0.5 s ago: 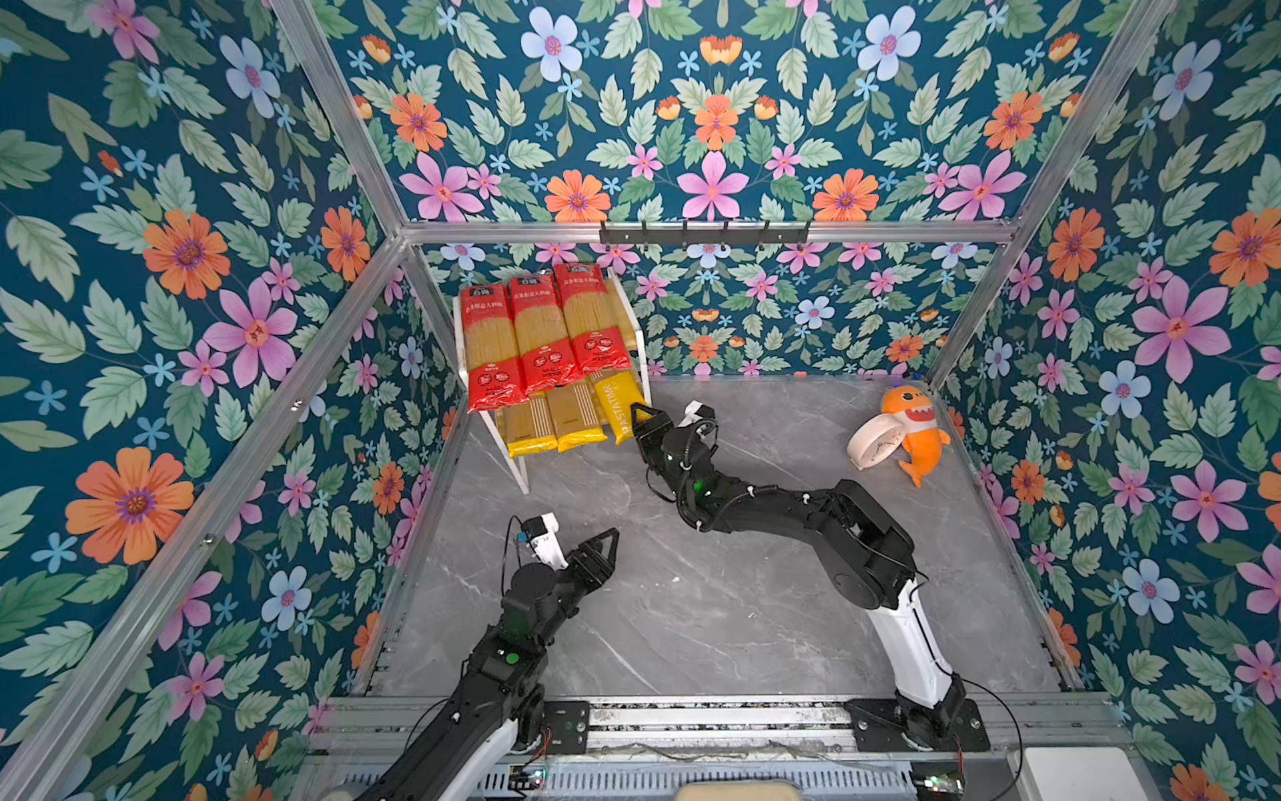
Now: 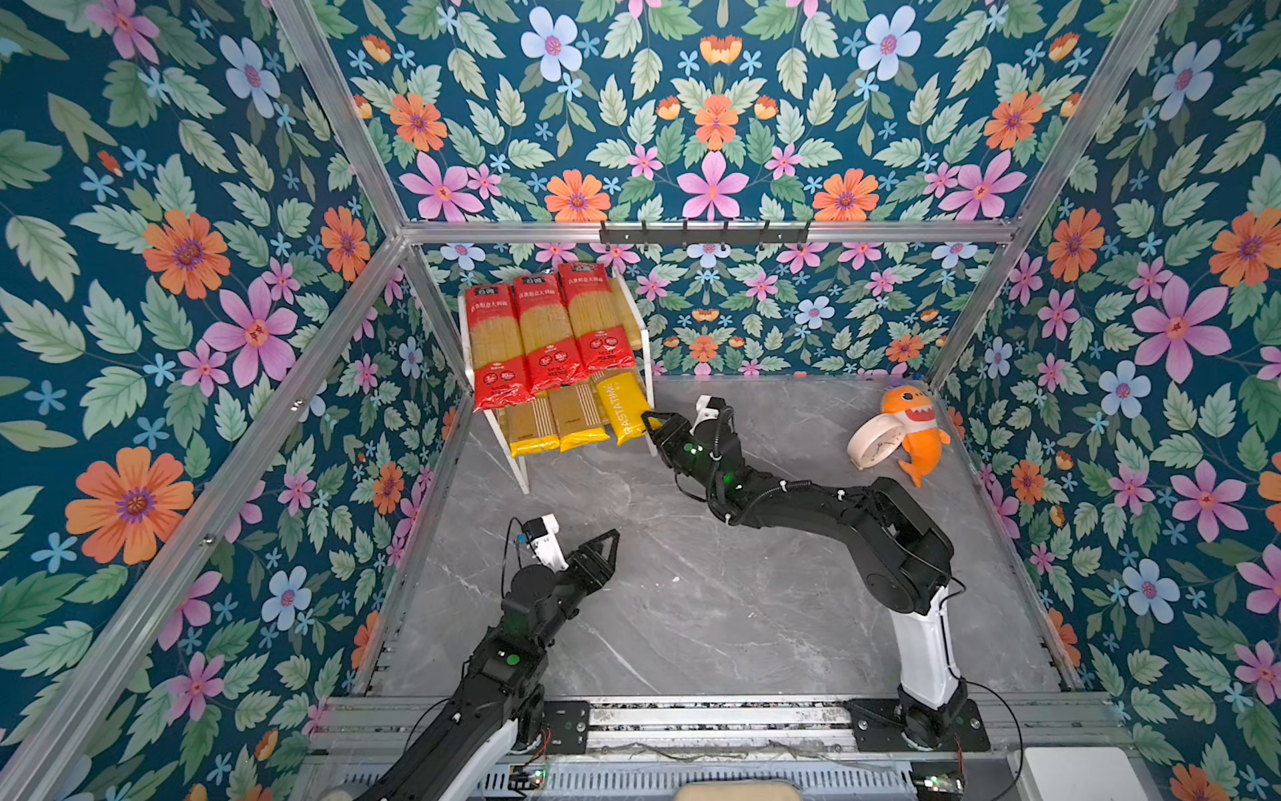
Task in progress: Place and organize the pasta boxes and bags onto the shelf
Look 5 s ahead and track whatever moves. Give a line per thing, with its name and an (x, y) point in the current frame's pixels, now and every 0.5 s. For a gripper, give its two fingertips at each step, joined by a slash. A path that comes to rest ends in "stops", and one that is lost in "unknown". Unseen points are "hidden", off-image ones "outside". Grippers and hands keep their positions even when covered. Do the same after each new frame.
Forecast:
robot's left gripper: (602, 544)/(617, 534) (604, 544)/(619, 534) (604, 544)/(620, 535) (605, 544)/(620, 534) (605, 544)/(620, 535) (603, 539)/(620, 531) (584, 519)/(610, 510) (536, 512)/(581, 500) (485, 526)/(535, 507) (486, 508)/(534, 491) (503, 494)/(550, 485)
robot's right gripper: (645, 415)/(652, 428) (638, 421)/(644, 430) (629, 419)/(632, 424) (625, 416)/(628, 421) (627, 418)/(632, 425) (639, 425)/(646, 435) (698, 466)/(709, 472) (829, 485)/(853, 489) (877, 502)/(911, 512) stops

